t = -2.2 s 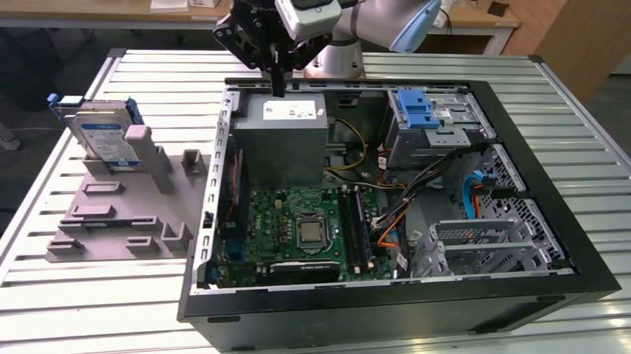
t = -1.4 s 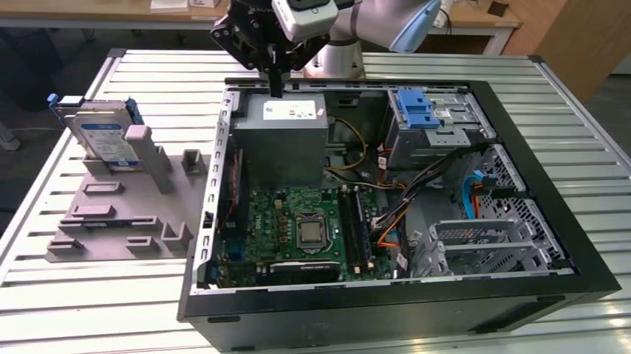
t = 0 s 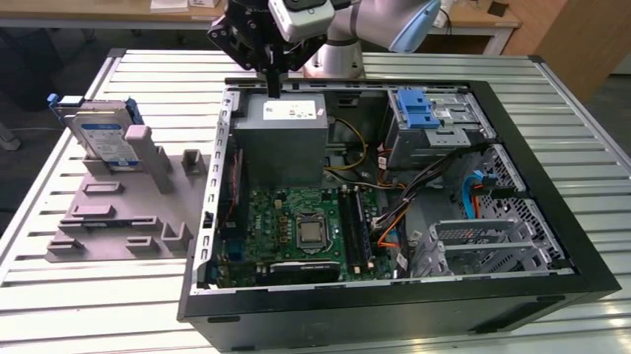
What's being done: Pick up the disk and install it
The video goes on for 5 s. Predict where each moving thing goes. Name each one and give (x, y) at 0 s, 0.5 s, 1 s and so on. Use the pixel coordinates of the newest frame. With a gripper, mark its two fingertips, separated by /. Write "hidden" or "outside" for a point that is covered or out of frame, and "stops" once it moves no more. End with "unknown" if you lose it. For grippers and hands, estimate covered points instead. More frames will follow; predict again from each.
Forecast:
gripper: (278, 94)/(277, 94) (277, 94)/(277, 94) (276, 95)/(276, 95) (276, 95)/(275, 95) (275, 95)/(275, 95) (270, 96)/(270, 96) (270, 96)/(269, 96) stops

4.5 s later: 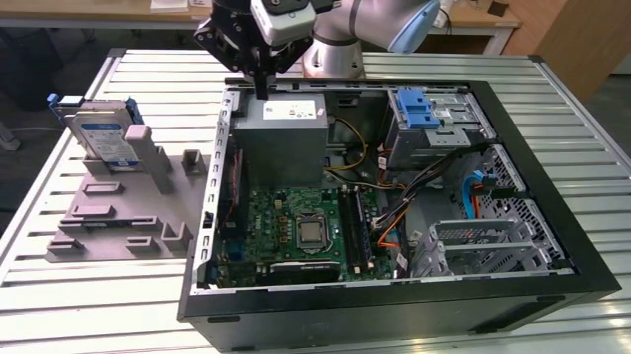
gripper: (267, 96)/(266, 96) (265, 97)/(265, 97) (264, 97)/(263, 97) (262, 97)/(262, 97) (259, 96)/(259, 96) (256, 96)/(255, 96) (256, 96)/(255, 96) (254, 96)/(254, 96) stops

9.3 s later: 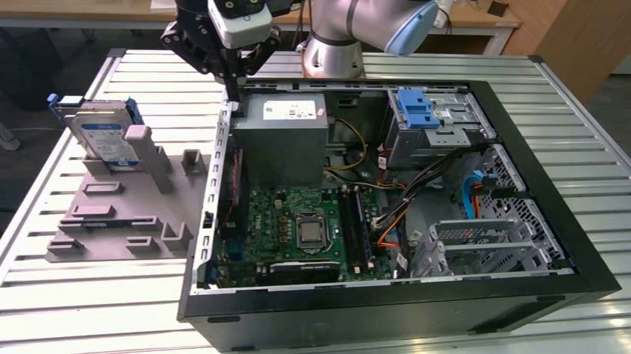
gripper: (239, 98)/(239, 98) (238, 98)/(237, 98) (236, 98)/(236, 98) (235, 98)/(234, 98) (232, 97)/(232, 97) (228, 97)/(228, 97) (224, 96)/(223, 96) (222, 96)/(222, 96) (220, 96)/(220, 96) (212, 93)/(212, 93) (199, 91)/(199, 91)

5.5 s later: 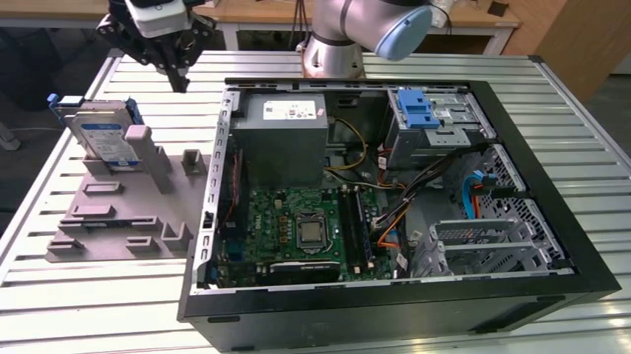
gripper: (185, 89)/(185, 89) (168, 88)/(168, 88) (153, 87)/(152, 87) (137, 88)/(137, 88) (121, 89)/(120, 89) (104, 89)/(104, 89) (102, 89)/(101, 89) (88, 88)/(88, 88) (77, 88)/(76, 88) stops

